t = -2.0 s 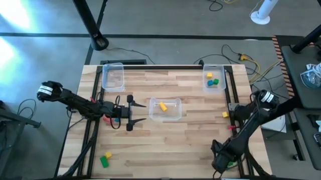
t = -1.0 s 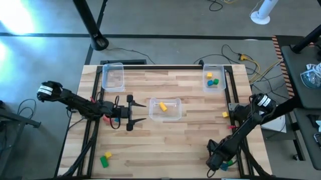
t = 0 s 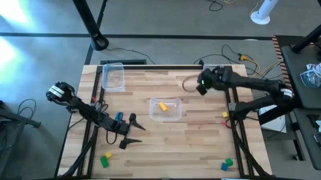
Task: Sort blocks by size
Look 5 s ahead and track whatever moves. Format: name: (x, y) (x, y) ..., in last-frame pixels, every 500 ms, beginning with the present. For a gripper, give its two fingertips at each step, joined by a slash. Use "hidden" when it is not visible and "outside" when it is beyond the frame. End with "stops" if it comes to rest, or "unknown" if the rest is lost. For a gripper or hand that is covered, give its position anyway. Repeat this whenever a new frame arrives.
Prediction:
left gripper: (146, 130)/(142, 141) (148, 117)/(147, 127) (150, 103)/(151, 113) (147, 99)/(149, 109) (141, 96)/(144, 106) (140, 96)/(143, 106) (140, 98)/(143, 107) (140, 99)/(143, 108) (124, 106)/(125, 114) (119, 112)/(117, 121) (119, 113)/(115, 119)
right gripper: (207, 80)/(209, 85) (209, 77)/(211, 82) (211, 74)/(214, 78) (211, 73)/(215, 78) (210, 72)/(215, 78) (208, 71)/(213, 78) (205, 70)/(209, 78) (198, 70)/(198, 80) (186, 84)/(183, 94) (185, 102)/(183, 112) (185, 108)/(185, 117)

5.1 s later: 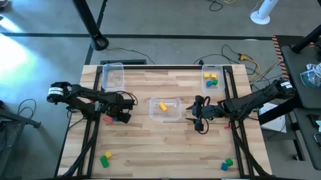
blue cylinder: (116, 118) hidden (160, 104) hidden hidden hidden hidden (157, 104) stops
yellow cylinder: (163, 107) (163, 107) (163, 107) (165, 106) (166, 106) hidden hidden (170, 102) stops
left gripper: (118, 114)/(115, 119) (129, 100)/(126, 105) (160, 101)/(158, 107) (162, 101)/(159, 107) (162, 101)/(160, 107) (162, 101)/(160, 107) (157, 99)/(156, 107) (146, 100)/(143, 109) (117, 109)/(114, 117) (110, 114)/(107, 123) (110, 117)/(109, 123)
right gripper: (186, 109)/(185, 118) (187, 109)/(186, 118) (191, 120)/(191, 129) (194, 122)/(194, 131) (197, 124)/(197, 132) (197, 123)/(197, 132) (196, 120)/(197, 131) (196, 118)/(197, 130) stops

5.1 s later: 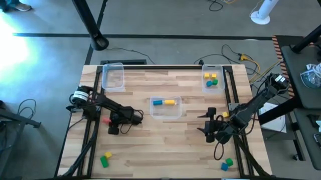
red cylinder: (107, 120) hidden hidden (164, 94) hidden hidden hidden (160, 107) stops
left gripper: (110, 118)/(109, 123) (125, 116)/(124, 122) (144, 106)/(144, 111) (163, 92)/(165, 98) (164, 97)/(166, 102) (161, 101)/(165, 105) (160, 102)/(165, 107) (158, 102)/(164, 108) (156, 104)/(160, 112) (148, 109)/(150, 118) (137, 107)/(137, 114)
right gripper: (197, 117)/(197, 127) (197, 117)/(197, 127) (196, 118)/(196, 127) (196, 118)/(196, 128) (196, 119)/(196, 129) (197, 120)/(197, 129) (197, 120)/(197, 129) (197, 120)/(197, 129) (193, 117)/(193, 128) (182, 107)/(180, 119) (168, 92)/(165, 103)

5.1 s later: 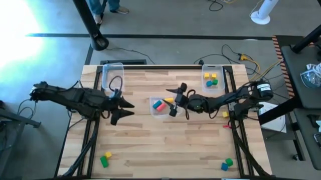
left gripper: (135, 107)/(135, 114) (135, 111)/(135, 118) (132, 99)/(134, 106) (129, 87)/(133, 94) (129, 82)/(132, 90) (129, 82)/(132, 91) (125, 97)/(127, 106) (115, 131)/(112, 139) (110, 148)/(104, 156) (109, 155)/(102, 162) (109, 158)/(102, 165)
right gripper: (166, 89)/(162, 100) (169, 87)/(164, 98) (174, 76)/(169, 86) (179, 64)/(173, 74) (181, 57)/(175, 66) (181, 52)/(174, 61) (177, 56)/(170, 66) (170, 70)/(164, 81) (167, 78)/(162, 90) stops

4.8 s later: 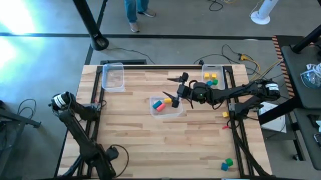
green cylinder: hidden hidden hidden hidden hidden (105, 163) hidden hidden (104, 160) (116, 159) (130, 141)
left gripper: (109, 158)/(102, 165) (109, 158)/(102, 165) (108, 158)/(101, 165) (108, 158)/(101, 165) (108, 159)/(101, 165) (104, 157)/(100, 165) (104, 158)/(100, 166) (106, 159)/(101, 165) (107, 159)/(101, 163) (117, 157)/(114, 162) (132, 137)/(131, 145)
right gripper: (167, 79)/(162, 91) (167, 79)/(162, 92) (168, 80)/(163, 93) (168, 80)/(163, 93) (168, 81)/(163, 93) (168, 81)/(163, 94) (168, 82)/(164, 95) (169, 83)/(165, 95) (169, 83)/(165, 96) (170, 83)/(166, 96) (166, 102)/(165, 115)

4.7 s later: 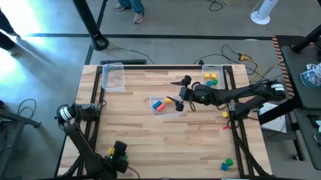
green cylinder: (123, 159) (135, 129) (144, 119) (147, 116) hidden hidden hidden (168, 107) hidden (170, 113) (170, 114)
left gripper: (124, 156)/(122, 162) (138, 125)/(136, 133) (147, 115)/(148, 122) (149, 112)/(150, 120) (145, 111)/(146, 118) (137, 109)/(141, 118) (137, 109)/(140, 117) (138, 109)/(141, 118) (139, 117)/(142, 127) (131, 140)/(131, 150) (115, 150)/(110, 158)
right gripper: (170, 83)/(166, 96) (163, 114)/(164, 128) (151, 113)/(150, 126) (146, 113)/(146, 122) (152, 108)/(153, 115) (164, 100)/(164, 106) (167, 101)/(168, 107) (168, 103)/(168, 111) (168, 109)/(168, 120) (177, 134)/(178, 147) (178, 143)/(180, 158)

